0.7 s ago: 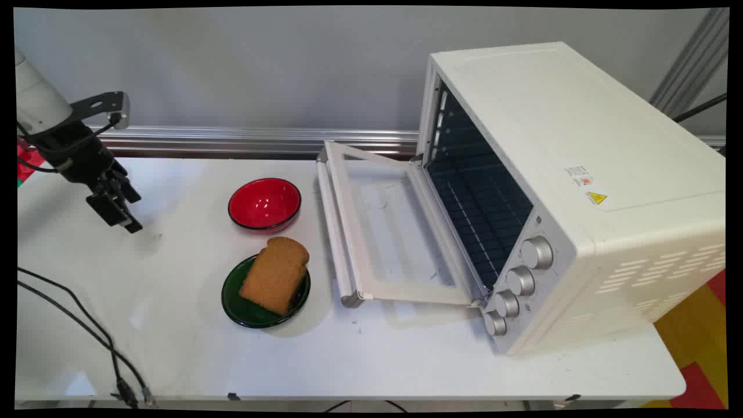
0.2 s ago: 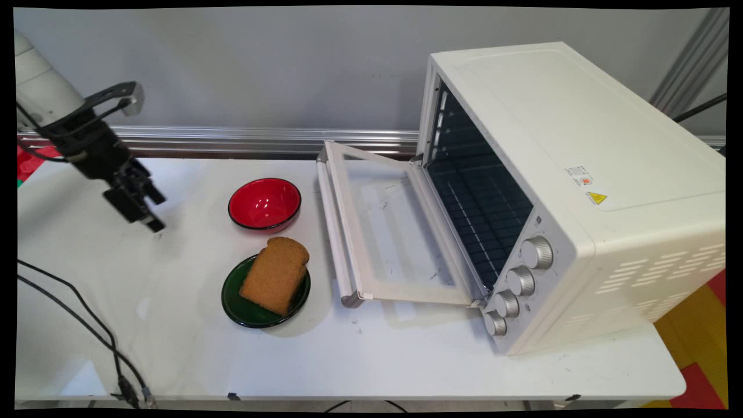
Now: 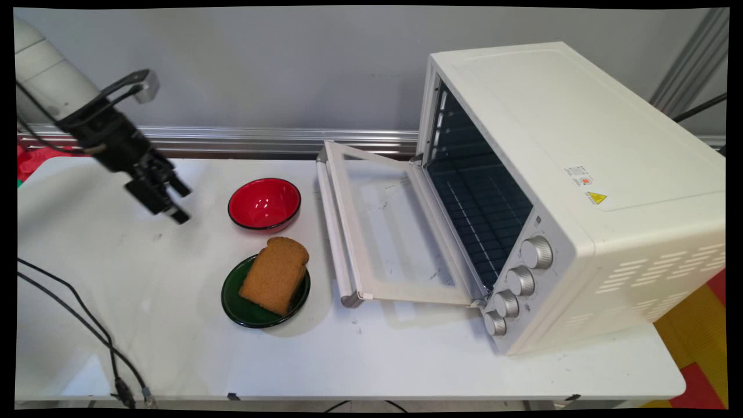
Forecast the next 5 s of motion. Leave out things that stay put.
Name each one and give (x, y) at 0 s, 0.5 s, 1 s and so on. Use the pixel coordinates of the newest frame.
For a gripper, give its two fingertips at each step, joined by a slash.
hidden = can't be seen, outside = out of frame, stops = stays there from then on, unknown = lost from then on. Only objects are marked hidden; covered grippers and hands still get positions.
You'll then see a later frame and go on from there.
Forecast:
white oven door with glass window: (392, 225) (392, 225) (392, 225) (392, 225) (392, 225) (392, 225) (393, 224) (397, 219) (409, 210) (430, 200) (451, 190)
robot gripper: (185, 221)/(187, 193) (219, 206)/(222, 183) (250, 195)/(254, 177) (260, 200)/(261, 192) (284, 213)/(284, 208) (313, 226)/(314, 221) (329, 226)/(330, 222) (341, 216)/(342, 211) (353, 202)/(355, 197) (366, 190)/(368, 186) (379, 179)/(381, 174)

